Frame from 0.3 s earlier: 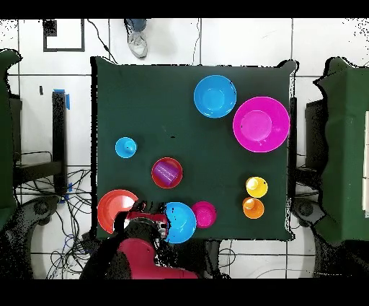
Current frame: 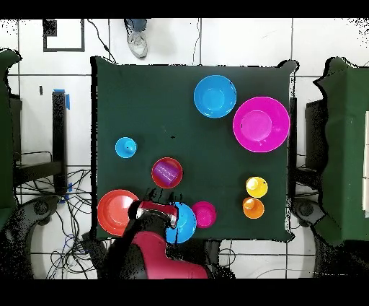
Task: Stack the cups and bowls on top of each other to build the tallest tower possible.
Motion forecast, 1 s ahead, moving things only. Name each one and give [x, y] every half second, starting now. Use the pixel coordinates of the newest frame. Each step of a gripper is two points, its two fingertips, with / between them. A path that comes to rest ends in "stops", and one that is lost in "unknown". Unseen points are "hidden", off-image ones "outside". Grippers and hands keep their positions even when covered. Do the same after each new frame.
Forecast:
gripper: [157, 189]/[171, 192] [163, 195]/[175, 199] [157, 207]/[168, 210]

